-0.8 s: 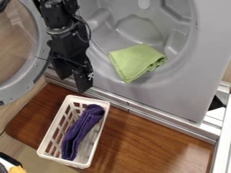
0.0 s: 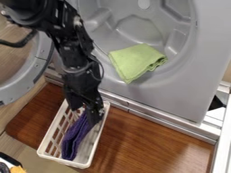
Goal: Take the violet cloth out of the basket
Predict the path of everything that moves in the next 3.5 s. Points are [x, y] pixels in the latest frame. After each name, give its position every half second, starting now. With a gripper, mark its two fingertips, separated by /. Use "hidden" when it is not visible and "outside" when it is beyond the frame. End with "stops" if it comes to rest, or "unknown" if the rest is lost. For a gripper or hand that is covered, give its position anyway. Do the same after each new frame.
violet cloth: [81, 130] [83, 128] [84, 127] [92, 125] [127, 126] [146, 135] [153, 146] [162, 150]
black robot gripper: [93, 125]/[75, 109] [92, 122]/[77, 111] [90, 119]/[79, 114] [96, 117]/[88, 116] [132, 118]/[123, 116] [152, 128]/[144, 126] [160, 144]/[152, 141] [168, 156]/[160, 150]

